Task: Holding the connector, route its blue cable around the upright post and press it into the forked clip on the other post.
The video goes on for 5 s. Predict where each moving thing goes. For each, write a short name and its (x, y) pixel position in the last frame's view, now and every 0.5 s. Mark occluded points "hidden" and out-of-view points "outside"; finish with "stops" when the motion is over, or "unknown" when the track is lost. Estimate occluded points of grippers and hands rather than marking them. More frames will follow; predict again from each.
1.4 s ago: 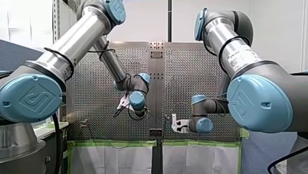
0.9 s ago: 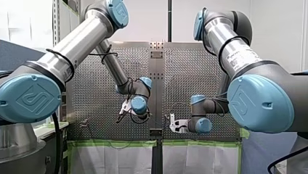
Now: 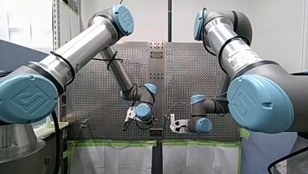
robot's left gripper: (150, 120) (152, 120) (152, 118) (153, 119) (154, 122) (154, 120) (157, 122) (158, 120) (159, 120) (160, 120) (160, 118)
robot's right gripper: (178, 126) (178, 126) (178, 126) (180, 125) (183, 123) (185, 120) (188, 118) (190, 118) stops

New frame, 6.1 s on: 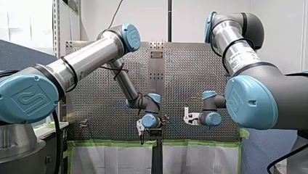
blue cable with connector: (126, 138) (127, 137) (127, 136) (127, 136) (128, 135) (128, 135) (129, 134) (129, 134) (129, 134) (131, 132) (132, 130)
robot's left gripper: (160, 123) (161, 120) (160, 119) (161, 121) (164, 119) (165, 123) (166, 121) (166, 121) (165, 119) (163, 112) (159, 107)

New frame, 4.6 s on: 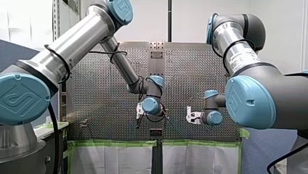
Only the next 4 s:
blue cable with connector: (131, 132) (132, 130) (133, 128) (134, 126) (135, 124) stops
robot's left gripper: (162, 111) (158, 106) (153, 101) (149, 96) (145, 91) (141, 91) stops
robot's right gripper: (196, 118) (196, 118) (196, 118) (196, 118) (196, 118) (196, 118) (196, 117) (200, 109) (202, 97)

